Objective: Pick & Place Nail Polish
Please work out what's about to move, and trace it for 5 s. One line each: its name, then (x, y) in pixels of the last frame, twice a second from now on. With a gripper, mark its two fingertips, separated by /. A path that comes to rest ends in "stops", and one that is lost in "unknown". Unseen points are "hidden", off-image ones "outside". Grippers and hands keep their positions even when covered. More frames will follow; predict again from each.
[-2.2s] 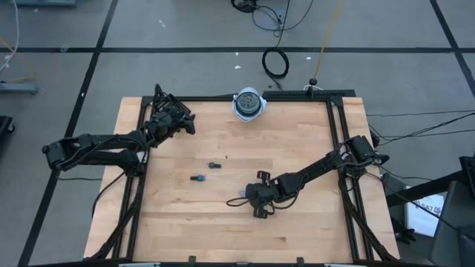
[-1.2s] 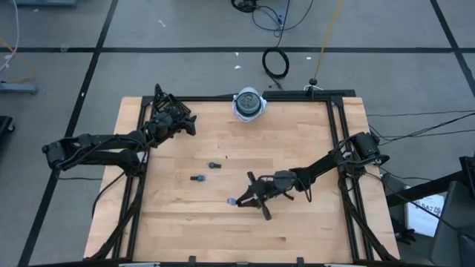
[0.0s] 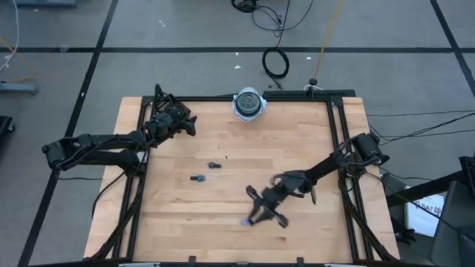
lavender nail polish bottle: (246, 222) (250, 181) (252, 150) (252, 152) (252, 152) (252, 152) (252, 152) (252, 152) (250, 150) (223, 131) (182, 113)
robot's left gripper: (188, 113)/(197, 116) (188, 113)/(197, 116) (203, 124)/(208, 129) (223, 140)/(225, 147) (245, 153)/(248, 162) (249, 147)/(254, 156) (250, 147)/(254, 155) (252, 151)/(253, 154) (251, 150)/(252, 153) (224, 128)/(226, 131) (187, 112)/(189, 113)
robot's right gripper: (250, 226)/(248, 224) (240, 183)/(240, 180) (257, 152)/(258, 150) (257, 153)/(257, 151) (257, 153)/(257, 151) (257, 154)/(257, 152) (256, 154)/(257, 152) (256, 155)/(257, 153) (255, 156)/(257, 152) (252, 162)/(257, 152) (252, 162)/(257, 152)

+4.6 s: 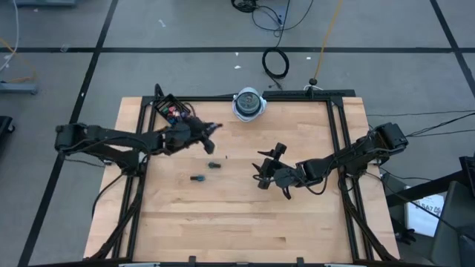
lavender nail polish bottle: (216, 126) (173, 110) (171, 112) (172, 112) (172, 112) hidden hidden hidden hidden hidden (174, 113)
robot's left gripper: (216, 124)/(218, 126) (183, 111)/(185, 112) (168, 111)/(172, 111) (167, 111)/(172, 111) (164, 111)/(175, 111) (178, 109)/(188, 112) (192, 113)/(201, 118) (193, 113)/(201, 119) (193, 113)/(202, 119) (193, 113)/(201, 118) (203, 126)/(208, 134)
robot's right gripper: (252, 162)/(257, 152) (252, 162)/(256, 152) (251, 162)/(256, 152) (251, 162)/(256, 152) (250, 163)/(255, 154) (237, 172)/(240, 162) (220, 174)/(221, 164) (217, 169)/(219, 160) (215, 163)/(217, 154) stops

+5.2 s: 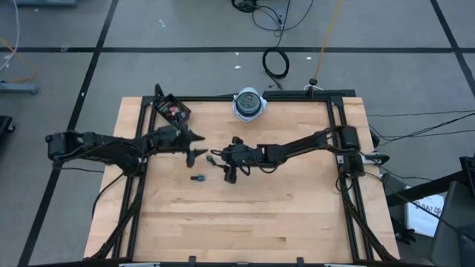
dark green nail polish bottle: (212, 160) (212, 160) (212, 160) hidden hidden hidden hidden hidden hidden (225, 162) (227, 161)
robot's left gripper: (207, 138)/(209, 149) (203, 147)/(205, 158) (210, 145)/(212, 156) (217, 152)/(218, 163) (215, 157)/(219, 164) (210, 163)/(213, 167) (209, 160)/(214, 167) (213, 157)/(212, 166) (225, 156)/(227, 165) (226, 149)/(224, 158) (224, 155)/(222, 164)
robot's right gripper: (216, 165)/(219, 155) (221, 174)/(222, 163) (222, 183)/(222, 172) (223, 191)/(223, 179) (224, 191)/(223, 180) (224, 191)/(224, 180) (228, 195)/(228, 183) (232, 196)/(231, 184) stops

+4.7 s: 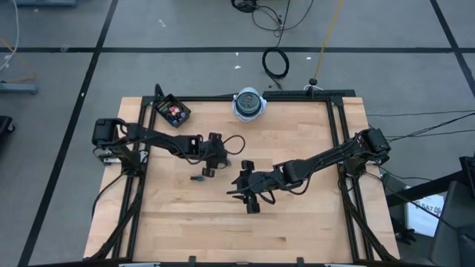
dark green nail polish bottle: (225, 162) (228, 161) (230, 160) (231, 160) (225, 153) (211, 135) (196, 116) hidden hidden hidden hidden
robot's left gripper: (224, 151)/(222, 160) (224, 155)/(222, 164) (224, 158)/(222, 165) (224, 164)/(224, 165) (225, 153)/(225, 154) (214, 144)/(214, 145) (199, 121)/(199, 122) (183, 112)/(184, 113) (173, 112)/(175, 112) (169, 109)/(175, 110) (193, 138)/(195, 144)
robot's right gripper: (233, 196)/(232, 185) (233, 196)/(232, 185) (234, 196)/(233, 185) (234, 196)/(233, 185) (242, 196)/(242, 185) stops

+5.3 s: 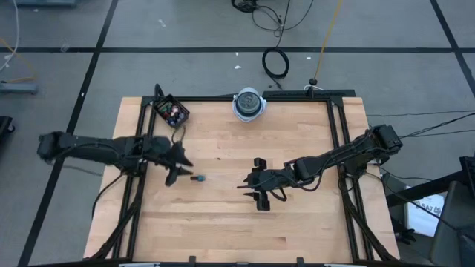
teal blue nail polish bottle: (198, 178) (198, 178) (198, 178) (198, 178) (198, 178) (198, 178) (201, 177) (191, 182) (174, 193) (164, 200) (183, 183)
robot's left gripper: (194, 165)/(193, 172) (192, 180)/(191, 185) (193, 175)/(193, 181) (196, 176)/(195, 181) (196, 175)/(196, 180) (197, 176)/(196, 181) (194, 177)/(194, 180) (199, 176)/(199, 178) (193, 185)/(192, 187) (165, 204)/(163, 205) (184, 195)/(183, 197)

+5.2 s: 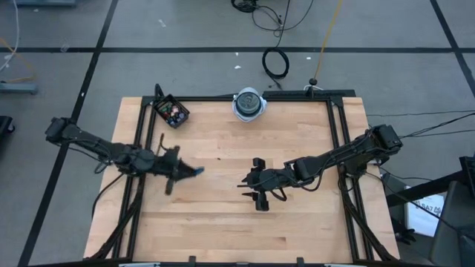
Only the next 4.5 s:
teal blue nail polish bottle: (197, 171) (187, 145) (176, 119) hidden hidden (178, 113) stops
robot's left gripper: (197, 175)/(197, 177) (191, 135)/(192, 136) (168, 110)/(169, 110) (173, 108)/(175, 108) (169, 108)/(176, 109) (179, 123)/(185, 127) (177, 137)/(179, 145) (184, 148)/(184, 158) stops
robot's right gripper: (242, 194)/(242, 182) (241, 194)/(241, 182) (241, 194)/(241, 182) (241, 194)/(241, 182) (241, 194)/(241, 182) (244, 192)/(243, 180) (261, 169)/(264, 158) (280, 164)/(282, 153) (291, 169)/(291, 157) (303, 182)/(300, 170)

